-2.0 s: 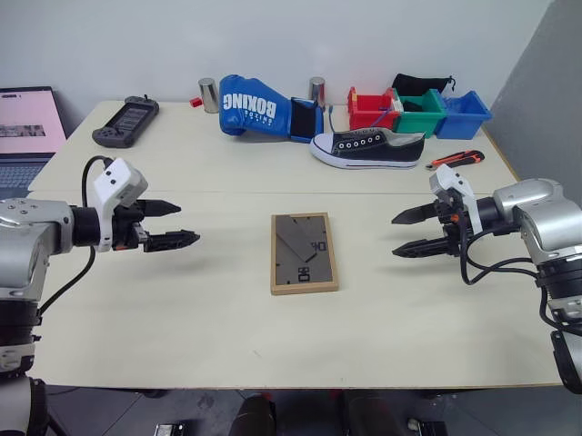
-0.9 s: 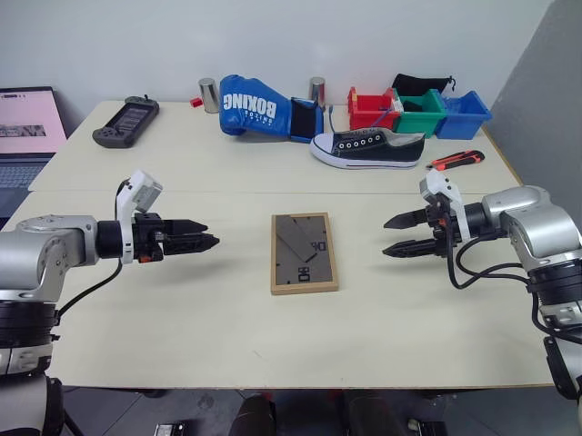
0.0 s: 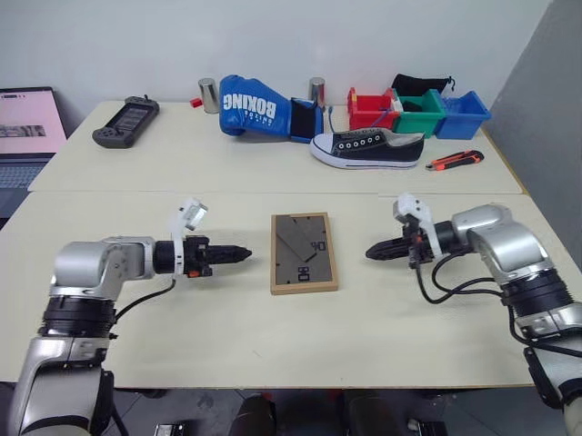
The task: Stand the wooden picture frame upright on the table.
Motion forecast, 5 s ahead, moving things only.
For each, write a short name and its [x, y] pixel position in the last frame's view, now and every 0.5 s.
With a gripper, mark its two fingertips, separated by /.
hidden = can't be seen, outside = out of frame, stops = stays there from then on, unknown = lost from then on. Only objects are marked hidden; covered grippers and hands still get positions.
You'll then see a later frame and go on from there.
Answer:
wooden picture frame: [303, 253] [300, 256] [296, 260] [299, 267] [299, 269] [297, 267] [294, 264] [291, 261] [291, 261] [286, 257] [285, 256]
left gripper: [253, 253]/[246, 253] [261, 246]/[255, 247] [269, 239]/[266, 241] [260, 248]/[256, 250] [252, 256]/[245, 260] [260, 263]/[251, 267] [271, 268]/[261, 274] [283, 273]/[272, 281] [284, 273]/[273, 281] [287, 272]/[276, 284] [287, 285]/[280, 292]
right gripper: [366, 255]/[366, 253] [347, 252]/[349, 250] [328, 248]/[330, 246] [341, 257]/[343, 255] [359, 262]/[362, 261] [353, 267]/[355, 266] [337, 272]/[340, 271] [321, 278]/[324, 277] [321, 279]/[324, 278] [311, 275]/[314, 275] [313, 275]/[315, 275]

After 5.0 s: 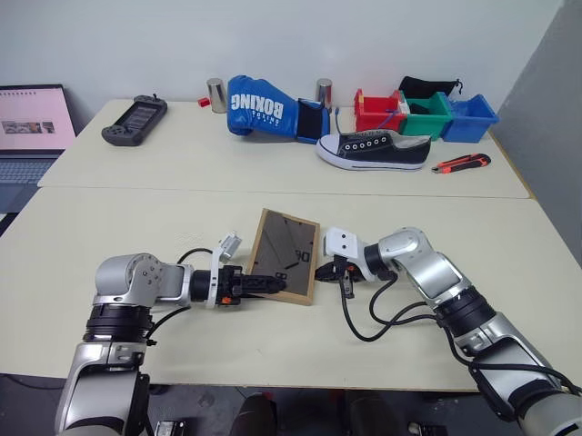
wooden picture frame: [285, 256] [289, 245] [295, 223] [297, 218] [300, 219] [305, 217] [306, 203] [297, 213] [304, 224] [306, 225] [301, 215]
left gripper: [287, 285]/[280, 292] [293, 277]/[286, 284] [302, 262]/[295, 269] [304, 260]/[297, 267] [308, 262]/[300, 269] [309, 261]/[302, 268] [309, 249]/[302, 256] [305, 249]/[296, 262] [310, 263]/[302, 273] [314, 263]/[305, 274] [311, 253]/[301, 265]
right gripper: [313, 275]/[315, 275] [318, 254]/[319, 250] [325, 201]/[327, 189] [310, 201]/[315, 182] [282, 209]/[293, 189] [301, 217]/[308, 196] [388, 224]/[391, 191] [352, 172]/[353, 213] [321, 191]/[326, 223] [320, 213]/[324, 223] [314, 201]/[318, 212]

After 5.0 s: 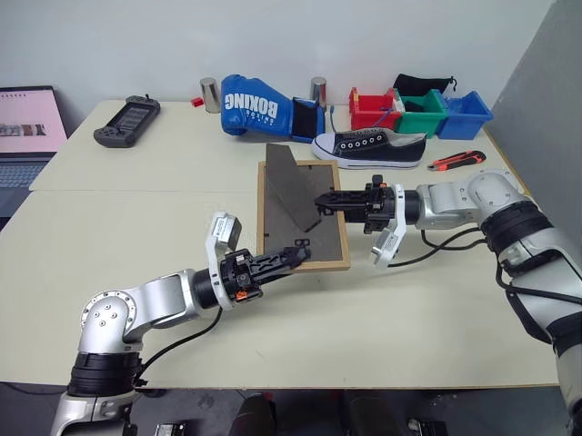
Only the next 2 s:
wooden picture frame: [301, 215] [315, 205] [306, 198] [296, 204] [287, 210]
left gripper: [311, 253]/[301, 265] [272, 254]/[256, 246] [251, 242]/[227, 225] [250, 243]/[223, 226] [250, 245]/[220, 226]
right gripper: [314, 201]/[318, 212] [331, 194]/[334, 211] [324, 198]/[324, 208] [313, 221]/[315, 217] [303, 244]/[306, 226]

